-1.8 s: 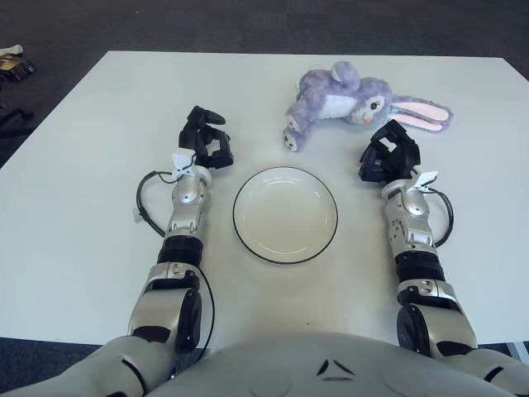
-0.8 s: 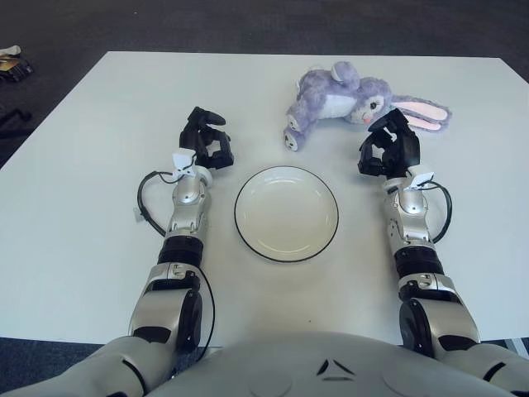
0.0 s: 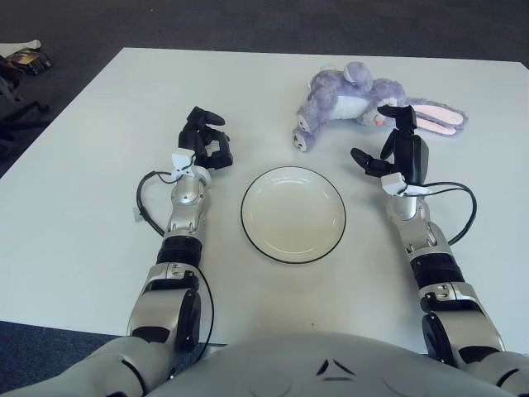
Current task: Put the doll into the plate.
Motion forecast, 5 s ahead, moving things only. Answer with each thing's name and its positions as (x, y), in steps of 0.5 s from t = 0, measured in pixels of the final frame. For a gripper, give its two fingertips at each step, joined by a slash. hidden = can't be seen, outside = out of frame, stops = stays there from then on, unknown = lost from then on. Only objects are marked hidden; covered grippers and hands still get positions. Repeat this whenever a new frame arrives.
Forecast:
right gripper: (352, 150)/(378, 109) (360, 158)/(388, 109) (367, 155)/(396, 94) (371, 148)/(401, 79) (371, 142)/(400, 72) (372, 134)/(395, 65) (371, 125)/(387, 56) (367, 116)/(378, 47) (362, 113)/(371, 44) (356, 111)/(364, 45) (350, 109)/(357, 46)

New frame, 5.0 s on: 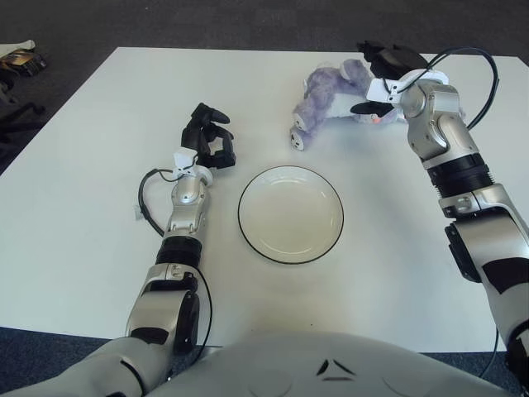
right gripper: (350, 109)/(357, 46) (350, 108)/(359, 46) (347, 105)/(355, 45) (346, 108)/(354, 55) (346, 110)/(354, 57) (346, 112)/(354, 60) (347, 114)/(353, 64) (347, 120)/(351, 69) (347, 122)/(351, 73) (345, 122)/(351, 74) (351, 125)/(353, 76)

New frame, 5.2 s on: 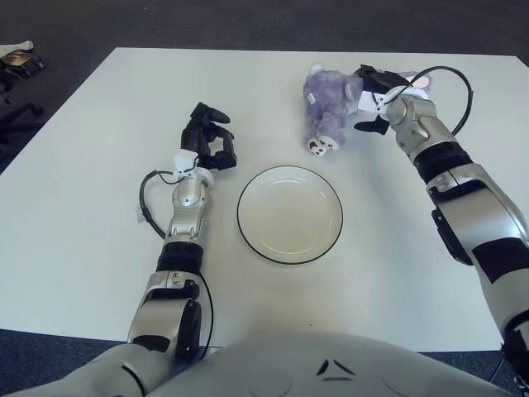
purple plush rabbit: (351, 100) (349, 107) (348, 112) (346, 112) (346, 112) (346, 112) (349, 112) (349, 112) (348, 111) (347, 110) (344, 110)
right gripper: (355, 127)/(354, 76) (359, 136)/(351, 84) (369, 145)/(356, 89) (379, 146)/(368, 89) (378, 137)/(372, 80) (371, 123)/(371, 66) (366, 120)/(365, 63) (362, 119)/(356, 66) (356, 121)/(349, 71) (350, 124)/(344, 77) (346, 127)/(341, 79)

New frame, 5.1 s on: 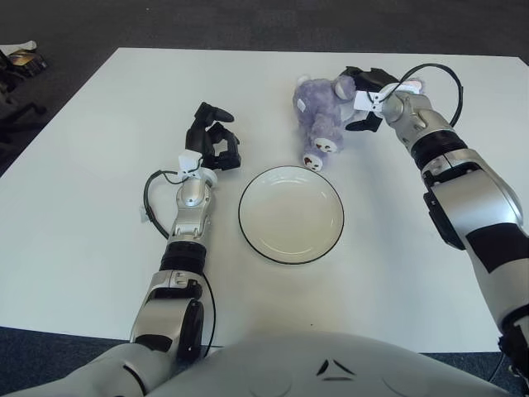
right gripper: (345, 127)/(341, 79) (341, 129)/(337, 81) (337, 131)/(334, 84) (334, 132)/(334, 89) (334, 129)/(337, 92) (336, 126)/(340, 93) (336, 125)/(341, 95) (333, 129)/(344, 94) (335, 129)/(347, 92) (336, 127)/(349, 90) (336, 124)/(349, 86)

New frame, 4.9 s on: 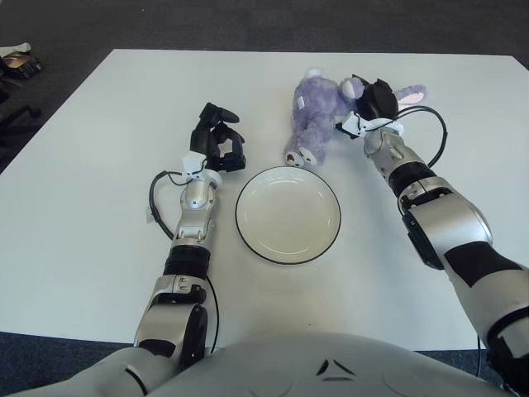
purple plush rabbit: (343, 108) (341, 106) (339, 103) (339, 100) (342, 93) (345, 93) (344, 97) (343, 102) stops
left gripper: (238, 136)/(240, 121) (240, 136)/(242, 121) (241, 136)/(244, 121) (243, 136)/(246, 122) (246, 136)/(249, 122) (246, 136)/(250, 122) (250, 134)/(250, 116) (255, 131)/(250, 110) (257, 137)/(246, 100) (261, 143)/(247, 80) (267, 139)/(250, 62)
right gripper: (336, 125)/(350, 88) (339, 120)/(349, 81) (343, 116)/(348, 75) (348, 111)/(347, 67) (355, 103)/(353, 55) (360, 99)/(355, 49) (361, 101)/(351, 51) (361, 103)/(348, 53) (362, 106)/(346, 57) stops

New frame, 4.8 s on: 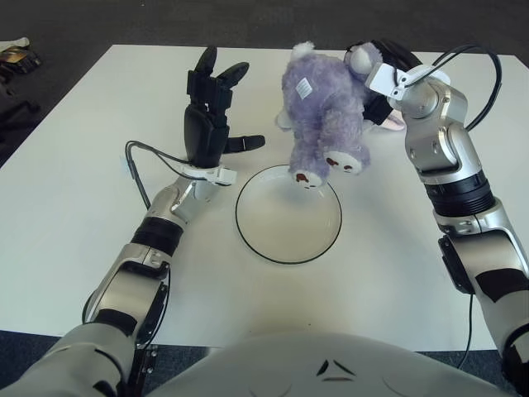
left gripper: (264, 140)/(248, 64) (271, 137)/(253, 60) (278, 132)/(259, 56) (285, 118)/(267, 49) (291, 104)/(274, 41) (302, 102)/(286, 35) (313, 104)/(299, 31) (317, 112)/(313, 41) (315, 121)/(319, 57) (315, 123)/(321, 60) (318, 117)/(317, 47)
right gripper: (364, 107)/(346, 57) (364, 106)/(343, 59) (365, 106)/(340, 61) (365, 109)/(343, 65) (366, 111)/(345, 68) (364, 110)/(345, 67) (361, 107)/(344, 64) (358, 104)/(345, 55) (356, 106)/(345, 55) (354, 105)/(347, 53) (353, 103)/(350, 51)

